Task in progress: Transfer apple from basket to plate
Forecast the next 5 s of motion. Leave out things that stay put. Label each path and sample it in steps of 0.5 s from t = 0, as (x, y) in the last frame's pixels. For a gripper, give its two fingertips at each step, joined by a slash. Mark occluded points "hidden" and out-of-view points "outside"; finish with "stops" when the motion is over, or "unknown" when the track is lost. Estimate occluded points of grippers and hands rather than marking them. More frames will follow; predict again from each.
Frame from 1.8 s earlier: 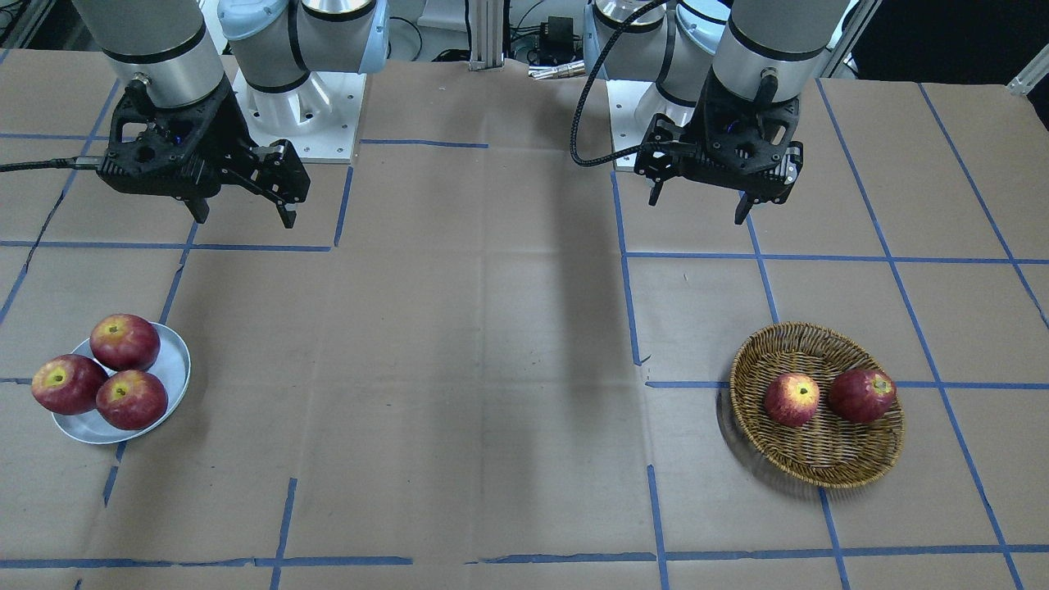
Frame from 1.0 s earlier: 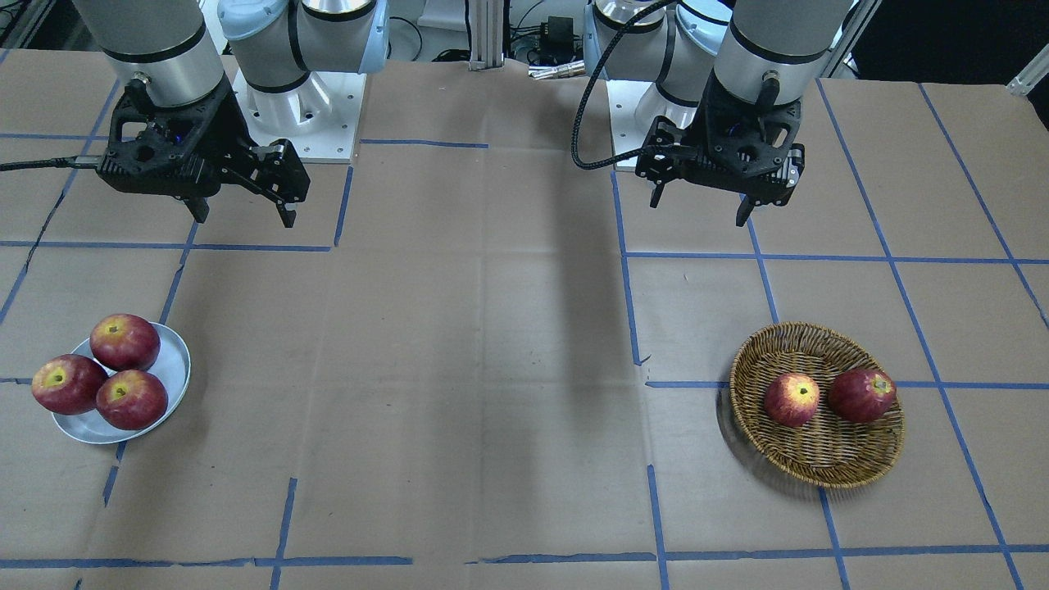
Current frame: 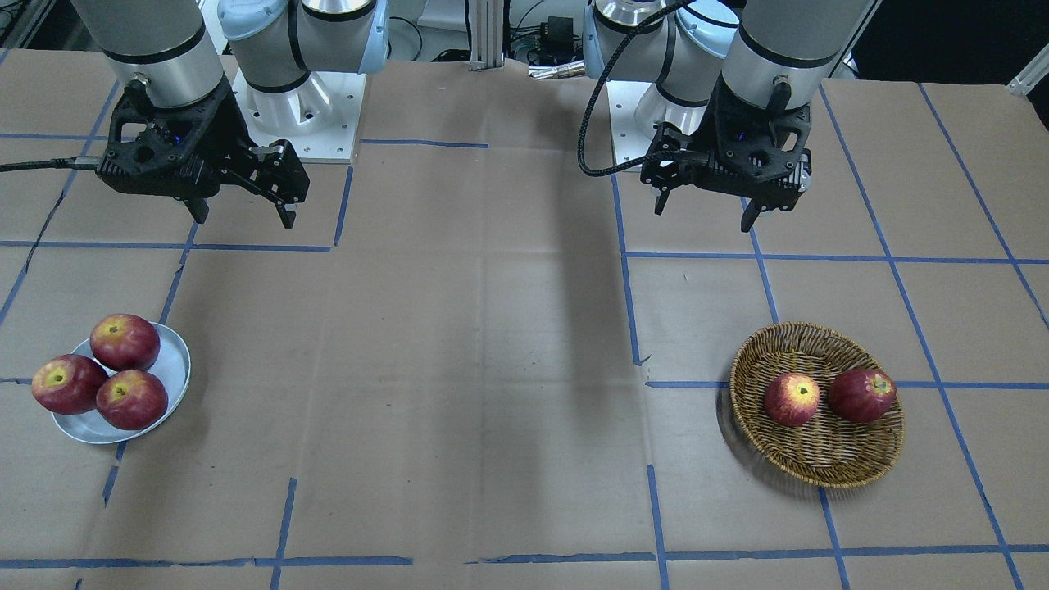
red-yellow apple: (792, 398) (792, 398) (792, 398) (792, 398) (788, 397) (752, 387) (716, 378) (626, 380) (499, 391) (480, 394) (481, 394)
robot's left gripper: (740, 227)/(662, 211) (777, 251)/(704, 233) (823, 339)/(759, 310) (834, 402)/(776, 368) (816, 417)/(766, 385) (803, 414)/(772, 394) (780, 396)/(746, 380) (619, 374)/(585, 364) (513, 399)/(480, 389) (498, 403)/(467, 392) (501, 401)/(465, 389)

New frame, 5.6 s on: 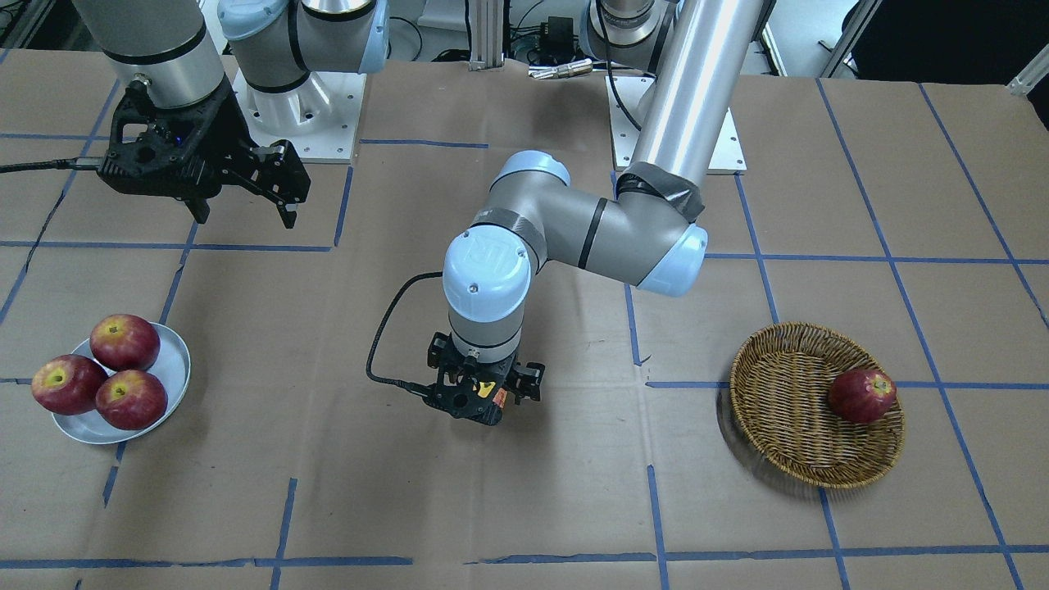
red-yellow apple: (485, 393) (485, 393) (485, 393) (485, 393) (485, 393) (485, 393) (485, 393) (485, 393) (486, 393) (441, 380) (368, 360)
robot's left gripper: (520, 396)/(461, 378) (616, 331)/(546, 311) (728, 225)/(649, 207) (740, 218)/(663, 197) (738, 218)/(662, 197) (738, 218)/(662, 198) (738, 218)/(662, 198) (739, 218)/(663, 197) stops
robot's right gripper: (290, 223)/(210, 218) (291, 222)/(211, 218) (291, 223)/(210, 218) (358, 249)/(278, 245) (473, 311)/(402, 306) (513, 353)/(449, 349) (515, 384)/(454, 381) (514, 391)/(457, 388) (504, 394)/(467, 392) (495, 387)/(461, 386) (393, 355)/(353, 354)

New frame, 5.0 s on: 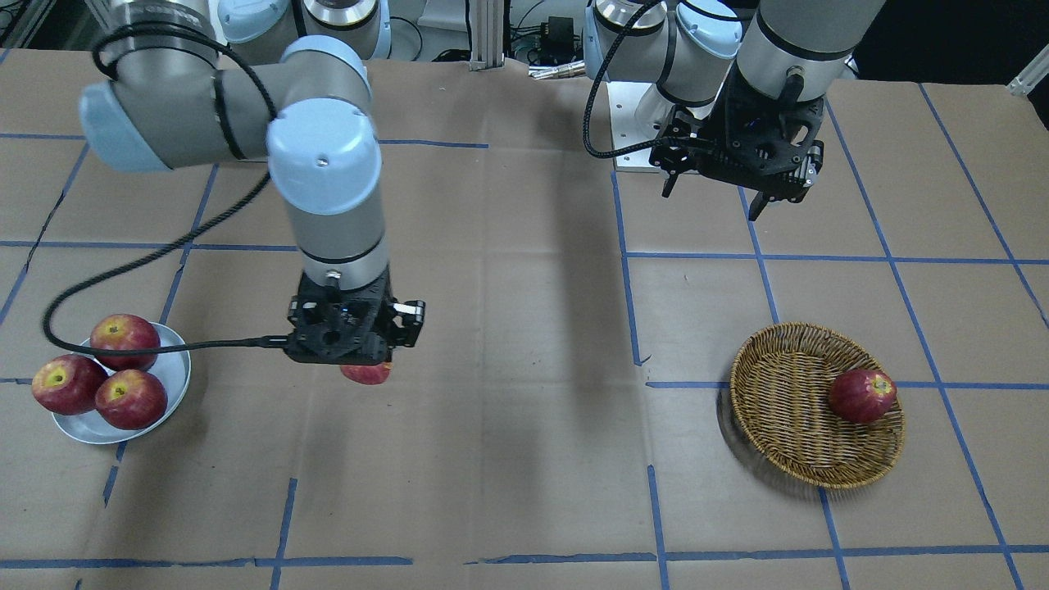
red-yellow apple: (365, 359) (170, 340) (126, 342) (102, 346) (87, 350) stops
robot's right gripper: (387, 355)/(347, 353) (200, 335)/(154, 337) (86, 327)/(41, 334) (104, 344)/(64, 351) (109, 349)/(69, 356) (104, 353)/(52, 361) (98, 348)/(19, 359) (98, 315)/(10, 328) (218, 242)/(135, 246) (280, 223)/(200, 222) (278, 214)/(197, 212)

